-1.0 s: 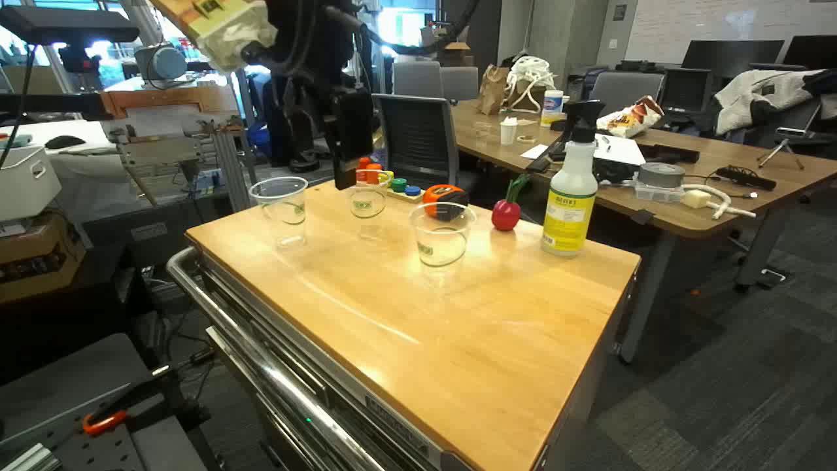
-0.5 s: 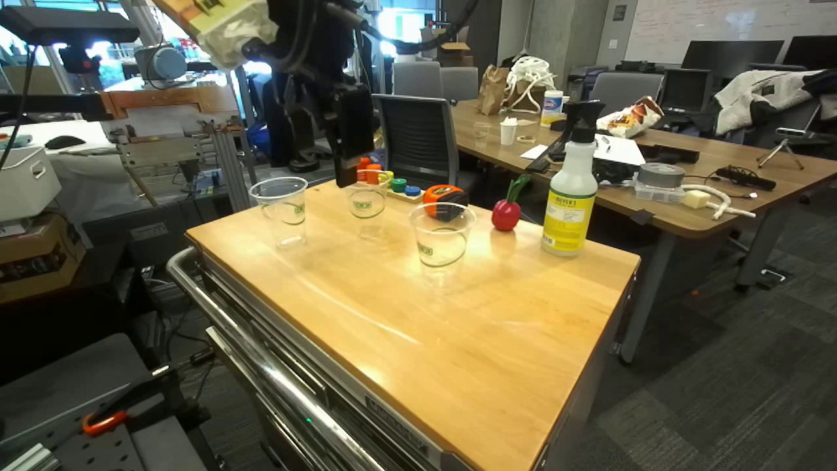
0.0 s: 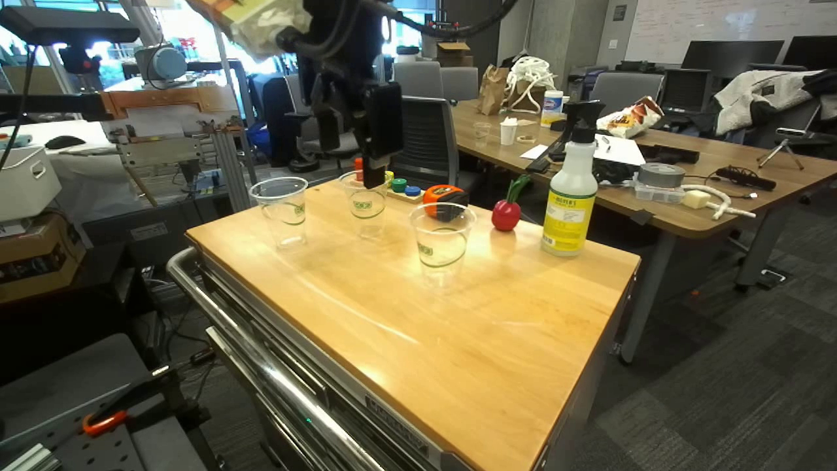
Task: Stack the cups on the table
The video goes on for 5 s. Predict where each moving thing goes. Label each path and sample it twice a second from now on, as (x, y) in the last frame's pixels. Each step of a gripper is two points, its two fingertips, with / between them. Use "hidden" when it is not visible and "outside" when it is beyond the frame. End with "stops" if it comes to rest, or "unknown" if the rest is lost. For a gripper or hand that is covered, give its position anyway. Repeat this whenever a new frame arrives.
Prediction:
clear plastic cup: (442, 243) (442, 243) (442, 243) (440, 243) (428, 241) (417, 239) (393, 212) (370, 161) (355, 140) (345, 150) (347, 168)
gripper: (375, 186)/(333, 153) (435, 192)/(387, 159) (450, 222)/(403, 191) (454, 250)/(412, 228) (441, 243)/(429, 237) (438, 235)/(434, 234) (406, 212)/(403, 210) (384, 124)/(381, 122) (368, 121)/(365, 119) (356, 135)/(353, 133) (365, 157)/(362, 155)

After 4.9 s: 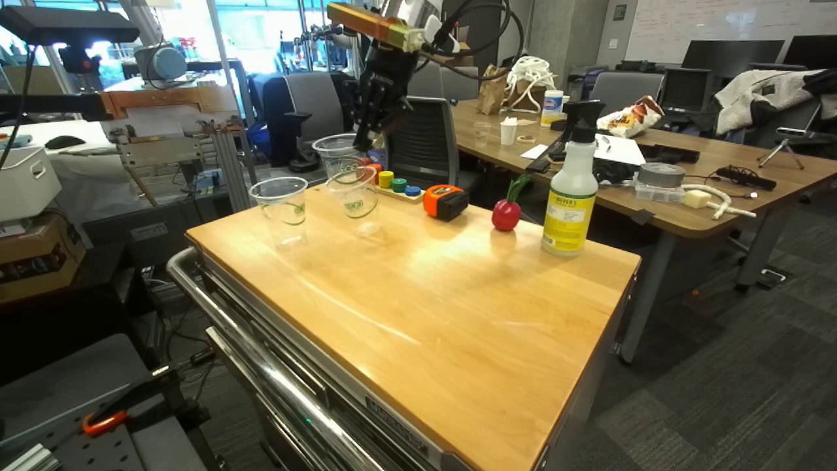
clear plastic cup: (345, 165) (361, 190) (364, 197) (363, 198) (362, 198) (379, 198) (374, 167) (332, 122) (283, 122) (264, 138) (267, 158)
clear plastic cup: (357, 199) (364, 202) (365, 203) (364, 203) (364, 203) (381, 203) (375, 173) (333, 128) (284, 128) (265, 145) (268, 164)
gripper: (362, 154)/(359, 153) (379, 166)/(372, 163) (401, 168)/(366, 157) (400, 190)/(356, 176) (398, 206)/(374, 197) (401, 194)/(398, 193) (394, 172)/(392, 170) (357, 107)/(355, 106) (295, 119)/(292, 117) (287, 134)/(284, 133) (283, 146)/(280, 145)

